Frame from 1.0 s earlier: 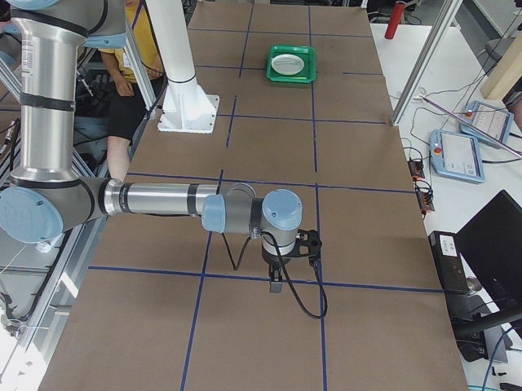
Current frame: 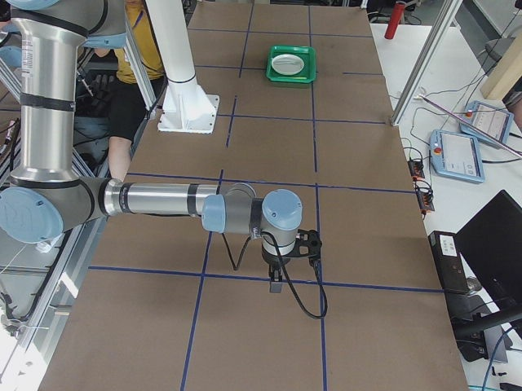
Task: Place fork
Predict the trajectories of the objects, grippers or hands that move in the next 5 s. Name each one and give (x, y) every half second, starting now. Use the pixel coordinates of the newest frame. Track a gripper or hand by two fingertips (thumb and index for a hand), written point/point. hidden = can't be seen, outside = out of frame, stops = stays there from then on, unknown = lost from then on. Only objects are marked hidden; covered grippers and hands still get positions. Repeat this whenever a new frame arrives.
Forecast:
right gripper: outside (301, 25)/(301, 23) (298, 37)/(298, 35) (295, 51)/(295, 48) (292, 63)/(292, 60) (291, 64)/(291, 62) (290, 64)/(290, 63) (290, 64)/(290, 62) (290, 63)/(290, 61) (291, 60)/(291, 59) (294, 57)/(294, 55)
hand on the left: (108, 51)/(104, 55) (112, 51)/(109, 55) (113, 51)/(110, 55) (114, 51)/(110, 54) (115, 53)/(112, 56) (127, 76)/(126, 80) (136, 94)/(137, 99) (135, 95)/(132, 101) (133, 101)/(128, 108) (132, 104)/(126, 112) (132, 104)/(126, 112)

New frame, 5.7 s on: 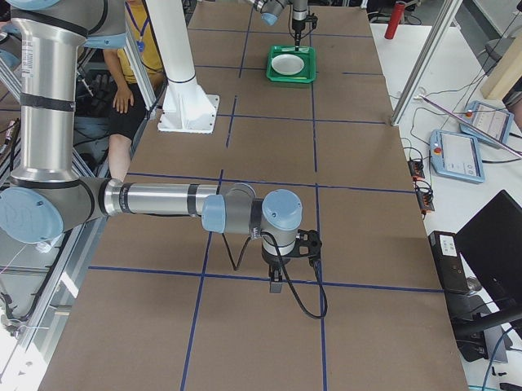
right gripper: (297, 51)/(297, 50) (298, 51)/(298, 49) (298, 51)/(298, 49) (298, 42)/(298, 39) (298, 22)/(298, 20) outside outside outside outside outside outside
hand on the right: outside outside (125, 103)/(123, 115) (123, 107)/(123, 118) (120, 113)/(122, 125) (124, 113)/(126, 126) (124, 113)/(126, 124) (123, 108)/(123, 117) (122, 102)/(121, 110) (135, 95)/(135, 102) (156, 88)/(158, 95)

